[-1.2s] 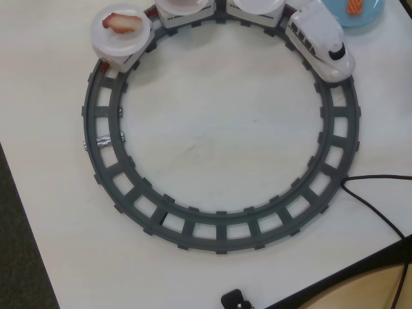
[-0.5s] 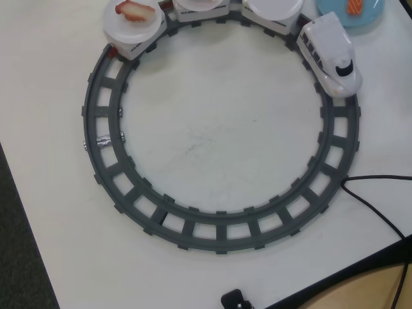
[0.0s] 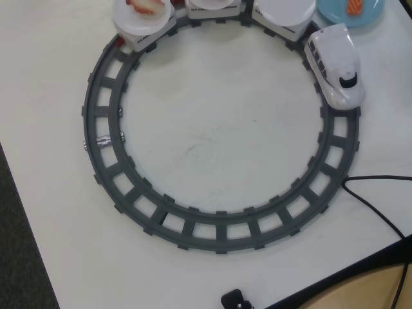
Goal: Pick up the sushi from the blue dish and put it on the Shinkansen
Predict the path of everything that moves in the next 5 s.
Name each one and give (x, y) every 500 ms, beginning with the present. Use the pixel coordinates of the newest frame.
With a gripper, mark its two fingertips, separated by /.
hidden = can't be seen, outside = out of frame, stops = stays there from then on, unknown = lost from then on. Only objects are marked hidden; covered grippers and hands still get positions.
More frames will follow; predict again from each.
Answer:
orange salmon sushi: (355, 3) (355, 3) (355, 3) (355, 3) (355, 3) (355, 2) hidden (391, 42) (367, 70) (358, 86) (359, 103)
white Shinkansen toy locomotive: (335, 66) (340, 79) (343, 92) (345, 105) (346, 117) (345, 129) (344, 141) (340, 153) (335, 164) (328, 175) (320, 185)
train car with white plate: (285, 11) (295, 17) (306, 24) (315, 31) (324, 39) (331, 49) (337, 59) (343, 69) (347, 82) (349, 94) (351, 106)
train car with white plate: (214, 1) (225, 1) (238, 1) (250, 2) (261, 4) (273, 7) (284, 11) (295, 16) (305, 22) (315, 29) (323, 38)
train car with white plate: (144, 17) (154, 12) (166, 8) (178, 5) (190, 3) (202, 2) (213, 1) (224, 1) (236, 1) (249, 2) (260, 3)
red and white octopus sushi: (145, 5) (158, 0) (165, 0) hidden hidden hidden hidden hidden hidden (260, 0) (269, 0)
red tuna sushi: hidden hidden hidden (257, 0) (265, 0) (274, 1) (282, 3) (291, 7) (301, 13) (310, 21) (318, 30)
robot gripper: outside outside outside outside (351, 2)/(367, 3) (345, 6)/(363, 5) outside (384, 53)/(401, 44) (362, 80)/(378, 71) (353, 98)/(369, 88) (345, 104)/(367, 94)

